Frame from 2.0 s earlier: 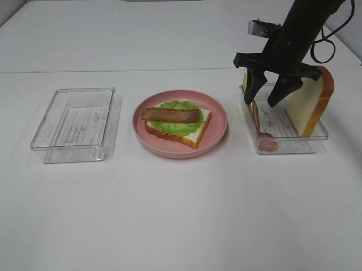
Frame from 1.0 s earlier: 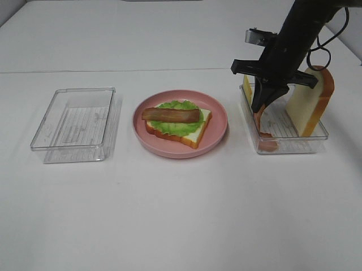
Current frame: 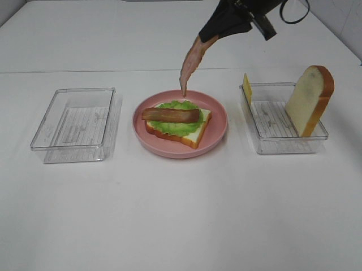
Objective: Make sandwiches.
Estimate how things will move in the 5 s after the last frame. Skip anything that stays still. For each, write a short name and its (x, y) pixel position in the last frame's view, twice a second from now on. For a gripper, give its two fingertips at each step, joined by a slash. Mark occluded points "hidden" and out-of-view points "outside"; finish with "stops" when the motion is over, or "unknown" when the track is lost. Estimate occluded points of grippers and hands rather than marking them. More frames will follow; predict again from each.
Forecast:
bacon strip: (191, 62) (140, 75) (160, 103) (173, 112) (177, 117) stops
yellow cheese slice: (247, 91) (247, 91) (247, 91) (247, 91) (247, 91) (247, 91) (247, 91) (247, 91) (248, 92) (245, 82) (216, 66)
black robot gripper: (200, 37)/(204, 42) (146, 53)/(149, 58) (173, 90)/(176, 94) (189, 97)/(191, 100) (187, 82)/(217, 86) (202, 82)/(233, 84) (220, 85)/(248, 85) (236, 89)/(258, 86) (242, 93)/(251, 90) (242, 79)/(247, 76) (215, 58)/(219, 58)

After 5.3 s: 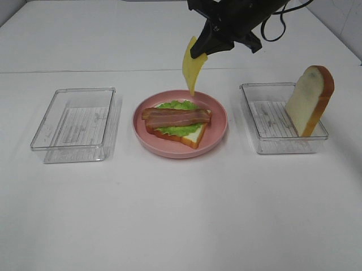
yellow cheese slice: (193, 65) (176, 86) (159, 108) (173, 113) (177, 119) stops
white bread slice: (309, 101) (309, 101) (309, 101) (309, 101) (309, 101) (309, 101) (309, 101) (309, 101) (309, 101) (309, 101) (299, 82)
black robot gripper: (192, 55)/(195, 58) (177, 77)/(181, 79) (163, 98)/(166, 101) (181, 104)/(187, 107) (171, 96)/(205, 108) (203, 68)/(242, 71) (260, 52)/(304, 52) (307, 58)/(353, 63) (299, 80)/(340, 84) (306, 88)/(331, 84) (301, 72)/(320, 66)

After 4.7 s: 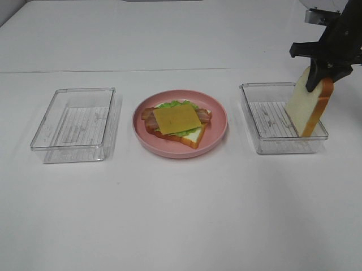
white bread slice: (309, 101) (291, 66) (243, 67) (193, 71) (168, 85) (168, 96) (172, 99) (175, 103) (177, 107) (179, 111) (179, 111)
black robot gripper: (309, 91)/(328, 84) (294, 54)/(314, 50) (247, 57)/(265, 57) (199, 62)/(214, 68) (175, 75)/(189, 83) (175, 86)/(190, 94) (174, 88)/(192, 100) (171, 91)/(195, 111) (177, 97)/(207, 118) (199, 102)/(235, 114) (255, 97)/(298, 97)

